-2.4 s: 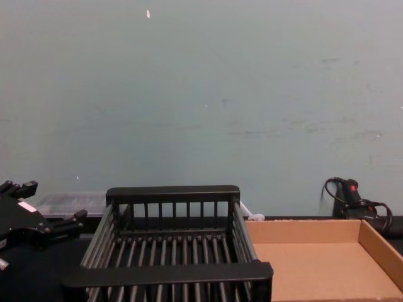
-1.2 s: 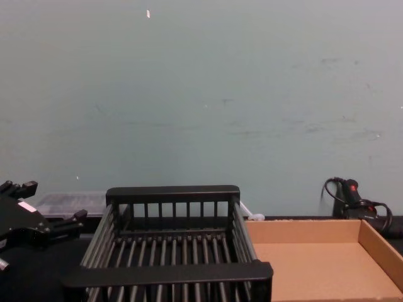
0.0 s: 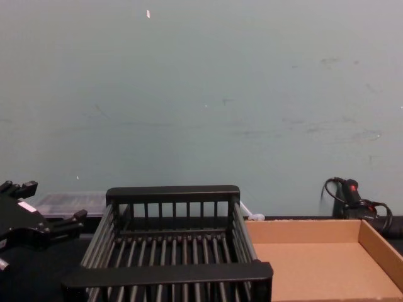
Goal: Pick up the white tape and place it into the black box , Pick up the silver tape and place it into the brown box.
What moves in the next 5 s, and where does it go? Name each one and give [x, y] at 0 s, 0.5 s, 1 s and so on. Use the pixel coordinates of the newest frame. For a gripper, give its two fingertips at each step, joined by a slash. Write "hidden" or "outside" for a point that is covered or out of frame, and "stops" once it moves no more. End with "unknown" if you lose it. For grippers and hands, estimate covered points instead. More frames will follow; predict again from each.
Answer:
white tape roll: hidden hidden hidden [390, 283] [344, 259] [297, 236] [259, 221] [231, 216] [216, 215] [213, 220] [206, 263]
right gripper: outside outside outside outside outside [307, 213]/[314, 208] [270, 199]/[277, 193] [242, 194]/[249, 188] [227, 192]/[233, 187] [223, 193]/[231, 185] [218, 198]/[235, 182]

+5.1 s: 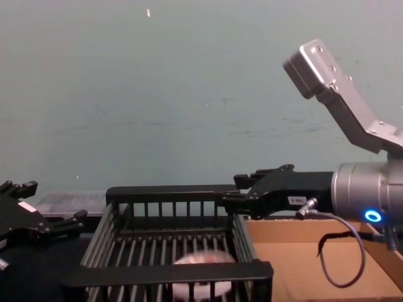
right gripper: [216, 199]/[236, 181] [208, 204]/[244, 176] [226, 192]/[262, 164] [260, 208]/[296, 175] [278, 275]/[310, 230] [261, 297]/[293, 282] [247, 301]/[278, 301] outside outside outside outside

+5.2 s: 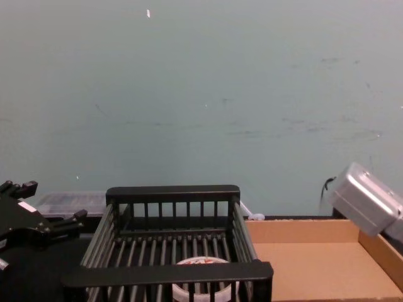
silver tape roll: hidden hidden hidden hidden hidden hidden [323, 293] [341, 276] [345, 265] [347, 258] [346, 267]
right gripper: outside outside outside outside outside [291, 299]/[301, 294] [319, 282]/[328, 271] [338, 259]/[347, 250] [343, 249]/[352, 241] [346, 242]/[355, 236] [343, 244]/[357, 234]

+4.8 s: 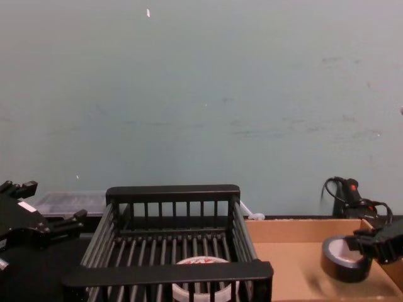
silver tape roll: [347, 259] [344, 281] stops
right gripper: [346, 242]/[355, 236] [338, 247]/[360, 232] [333, 250]/[366, 228] [336, 246]/[369, 223] [346, 239]/[381, 219] [356, 233]/[393, 216] [364, 228]/[402, 213] stops

